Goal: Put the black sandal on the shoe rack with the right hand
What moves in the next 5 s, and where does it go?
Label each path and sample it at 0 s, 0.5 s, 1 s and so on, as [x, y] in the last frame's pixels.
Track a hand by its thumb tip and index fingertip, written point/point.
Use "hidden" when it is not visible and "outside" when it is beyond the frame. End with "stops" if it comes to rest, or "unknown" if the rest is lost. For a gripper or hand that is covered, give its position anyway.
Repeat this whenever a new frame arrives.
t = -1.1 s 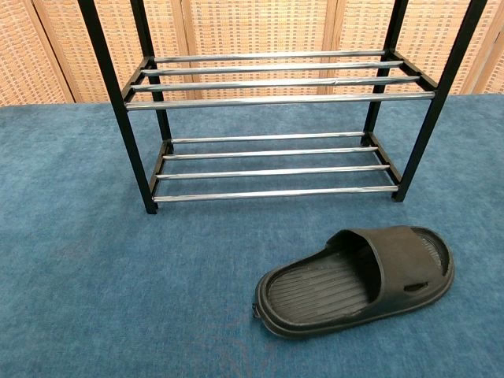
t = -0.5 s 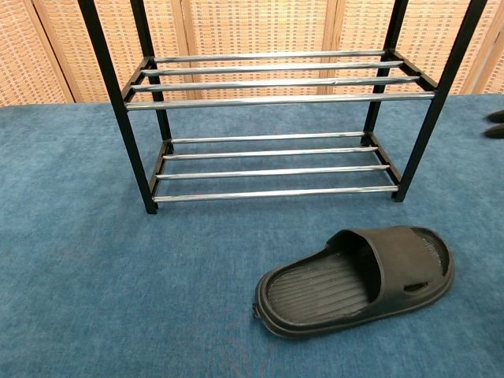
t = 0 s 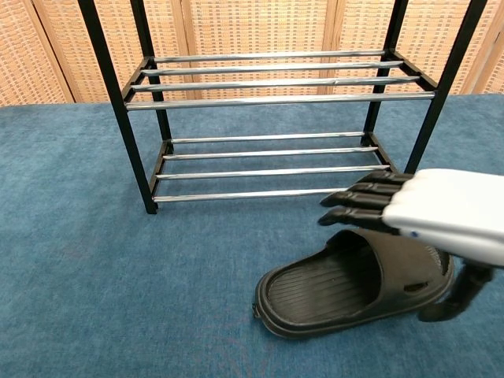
black sandal: [357, 281] [357, 281] [357, 281] [356, 282] [349, 284] [325, 280] [307, 226] [300, 177] [296, 159] [296, 146] [290, 153]
five-fingered robot hand: [420, 316]/[318, 222] [373, 333]/[280, 249] [353, 341]/[265, 259] [353, 337]/[269, 261] [344, 338]/[266, 267] [332, 334]/[242, 273] [326, 275]/[231, 245] [320, 220]/[235, 208] [314, 200]/[236, 190] [313, 186]/[238, 179] [317, 177]/[235, 174]

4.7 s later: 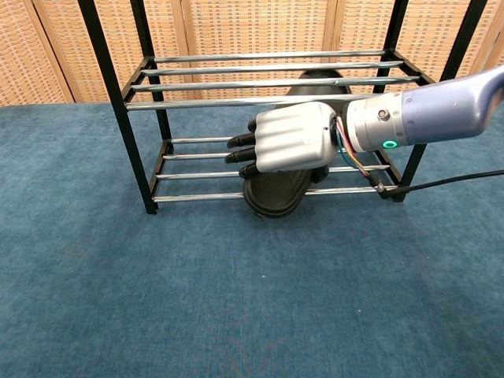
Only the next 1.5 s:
black sandal: [298, 141] [284, 161] stops
five-fingered robot hand: [314, 180]/[240, 174] [319, 175]/[232, 174] [333, 202]/[235, 190] [433, 225]/[345, 146]

